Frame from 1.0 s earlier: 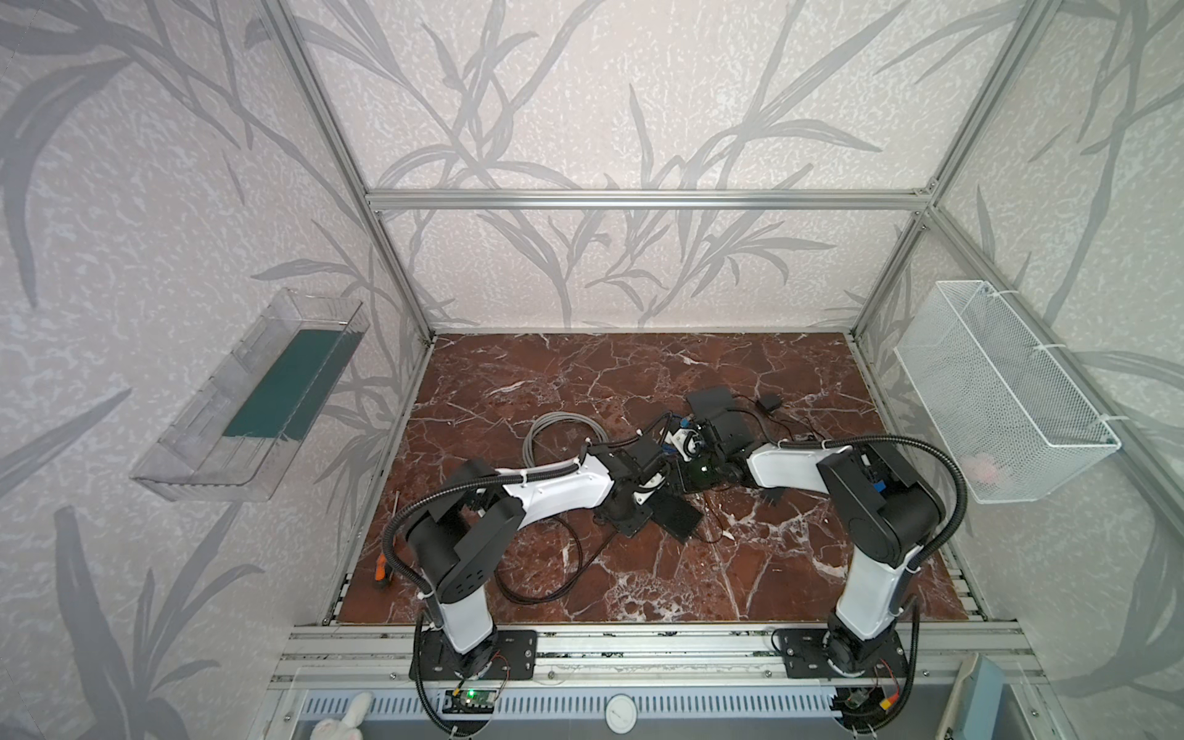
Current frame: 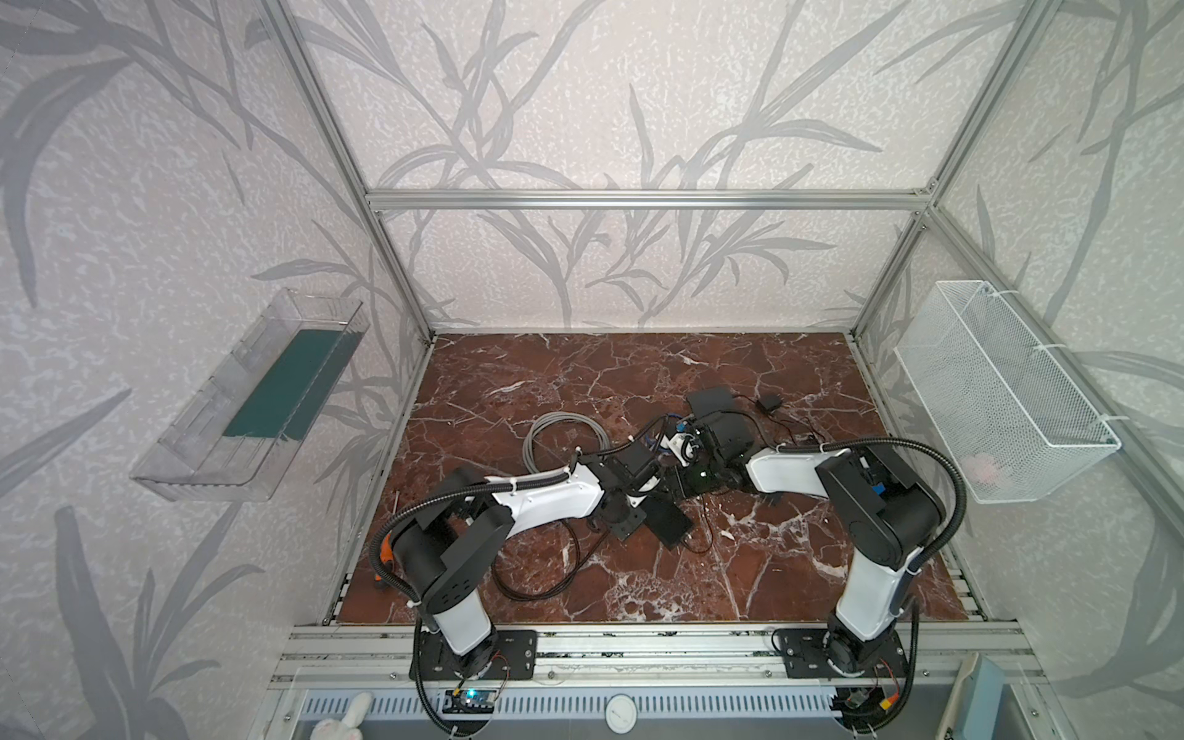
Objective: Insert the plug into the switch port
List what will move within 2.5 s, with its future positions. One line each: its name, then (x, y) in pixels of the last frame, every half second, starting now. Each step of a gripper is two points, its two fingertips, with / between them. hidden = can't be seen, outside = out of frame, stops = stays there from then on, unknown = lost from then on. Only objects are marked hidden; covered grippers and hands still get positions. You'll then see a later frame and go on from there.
robot's left gripper: (626, 518)/(628, 520) (625, 518)/(627, 520) (623, 509)/(625, 511) (634, 467)/(646, 479) (516, 400)/(562, 404) (463, 466)/(508, 463)
robot's right gripper: (644, 495)/(653, 493) (642, 495)/(650, 493) (640, 487)/(648, 485) (661, 487)/(675, 488) (718, 441)/(756, 439) (785, 476)/(834, 475)

